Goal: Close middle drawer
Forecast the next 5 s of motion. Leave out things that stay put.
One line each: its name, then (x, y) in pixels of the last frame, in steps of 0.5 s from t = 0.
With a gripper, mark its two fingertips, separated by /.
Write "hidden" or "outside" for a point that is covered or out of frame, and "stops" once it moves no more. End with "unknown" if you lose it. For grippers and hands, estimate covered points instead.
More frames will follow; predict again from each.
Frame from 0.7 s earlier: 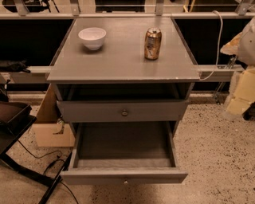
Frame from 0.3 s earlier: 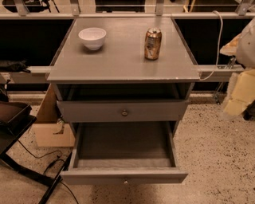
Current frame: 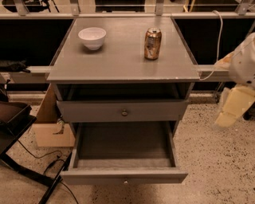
gray wooden drawer with knob: (124, 155) (124, 155) (124, 155) (124, 155) (124, 155) (124, 155) (124, 155) (124, 155) (124, 153) (124, 151) (124, 147)
robot gripper with yellow fingers: (214, 66)/(217, 127) (192, 111)/(191, 145) (171, 155)/(169, 161) (164, 165)/(163, 170) (158, 174)/(157, 178) (153, 183)/(152, 185) (147, 191)/(147, 193) (143, 191)/(143, 193) (141, 189)/(140, 191) (140, 186)/(139, 188) (140, 180)/(139, 182)

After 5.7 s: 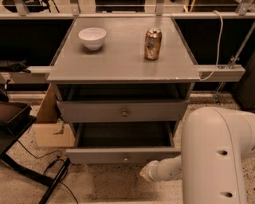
gray wooden drawer with knob: (124, 143) (124, 140) (124, 137) (124, 135) (124, 135) (124, 135) (124, 134) stops
robot gripper with yellow fingers: (141, 172)/(140, 174) (142, 160)/(142, 162) (143, 152)/(142, 154) (143, 149)/(143, 151) (143, 149)/(143, 151) (145, 146)/(142, 152) (148, 139)/(138, 161) (149, 139)/(139, 160) (147, 142)/(140, 155) (148, 147)/(147, 150) (152, 148)/(151, 152)

